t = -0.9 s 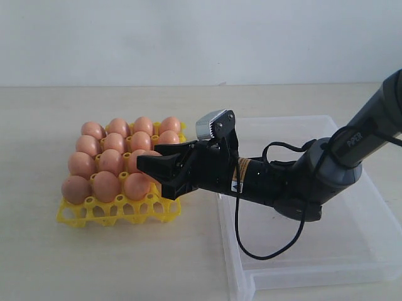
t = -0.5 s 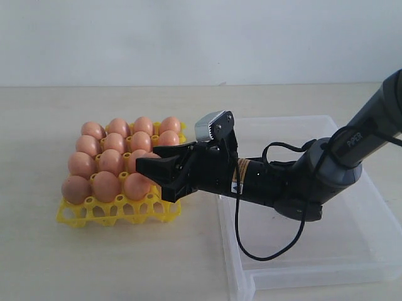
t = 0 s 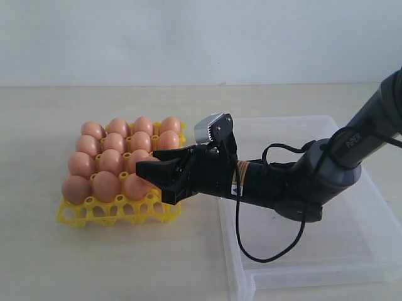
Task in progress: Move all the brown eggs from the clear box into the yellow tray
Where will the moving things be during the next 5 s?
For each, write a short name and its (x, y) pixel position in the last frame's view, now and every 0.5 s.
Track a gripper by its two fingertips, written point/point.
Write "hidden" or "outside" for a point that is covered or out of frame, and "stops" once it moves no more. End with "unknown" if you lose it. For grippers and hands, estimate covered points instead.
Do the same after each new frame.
brown egg: (152, 171) (164, 183) stops
robot's right gripper: (139, 166)/(154, 156) (136, 168)/(156, 155) (136, 116)/(137, 115) (231, 67)/(231, 67) (241, 78)/(241, 78) (251, 46)/(251, 46) outside outside stops

